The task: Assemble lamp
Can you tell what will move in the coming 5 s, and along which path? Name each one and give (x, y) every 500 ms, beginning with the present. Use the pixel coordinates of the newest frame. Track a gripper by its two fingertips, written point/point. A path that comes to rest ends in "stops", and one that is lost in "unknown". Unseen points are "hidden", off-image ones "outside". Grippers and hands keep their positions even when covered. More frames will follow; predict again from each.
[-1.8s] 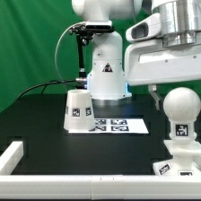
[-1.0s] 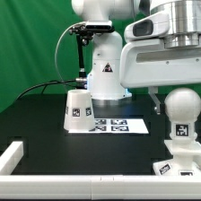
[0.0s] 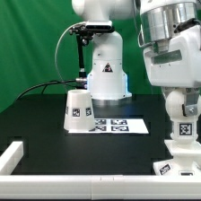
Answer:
white lamp bulb: (184, 117) (183, 118) (183, 118) (182, 118) (182, 118) (183, 119) (185, 119) (187, 119) (189, 120) (187, 120) (186, 119)
gripper: (175, 111)/(189, 114) (167, 111)/(199, 113) (163, 112)/outside (164, 112)/(199, 110) (170, 110)/(199, 113) (185, 108)/(196, 115) (171, 108)/outside (165, 110)/outside (174, 112)/outside (175, 111)/outside (186, 111)/(199, 115)

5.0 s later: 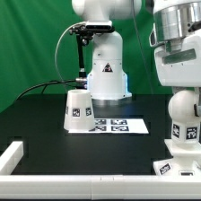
gripper: (186, 111)/(199, 115) (176, 112)/outside (168, 114)/outside (168, 116)/outside (169, 114)/outside (171, 114)/(193, 117) (163, 115)/outside (163, 115)/outside (168, 115)/outside (172, 111)/outside (175, 111)/(197, 116)

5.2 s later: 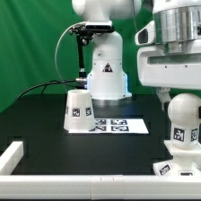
gripper: (171, 112)/outside (170, 114)/outside (168, 115)/outside (171, 114)/outside (174, 114)/outside (177, 114)/(199, 119) (169, 114)/outside (166, 115)/outside (166, 117)/(199, 114) (170, 119)/(197, 116) (169, 118)/outside

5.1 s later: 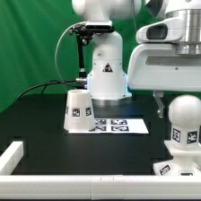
gripper: (168, 117)/outside (168, 116)/outside (178, 114)/(199, 120) (187, 113)/(196, 120) (174, 115)/outside (170, 114)/outside (168, 114)/outside (178, 116)/(199, 115) (181, 117)/(196, 112) (180, 118)/(195, 114) (174, 116)/outside

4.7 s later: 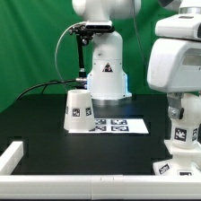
gripper: (178, 117)/(197, 114) (170, 116)/outside (164, 116)/(199, 119) (170, 116)/outside (174, 116)/outside (168, 110)/outside (160, 98)/(194, 100) (128, 84)/(157, 85) (127, 85)/(156, 86) (93, 79)/(117, 80) (92, 80)/(116, 82)

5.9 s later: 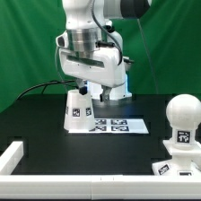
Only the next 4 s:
white conical lamp shade: (79, 111) (79, 111) (79, 111) (79, 111) (79, 111) (79, 110) (80, 111) (80, 111) (90, 101)
gripper: (84, 93)/(103, 100) (80, 92)/(97, 98) (80, 94)/(96, 100) (80, 94)/(96, 100) (80, 89)/(96, 97) (79, 90)/(94, 98) (82, 100)/(97, 109) (88, 104)/(90, 106) (98, 99)/(99, 99)

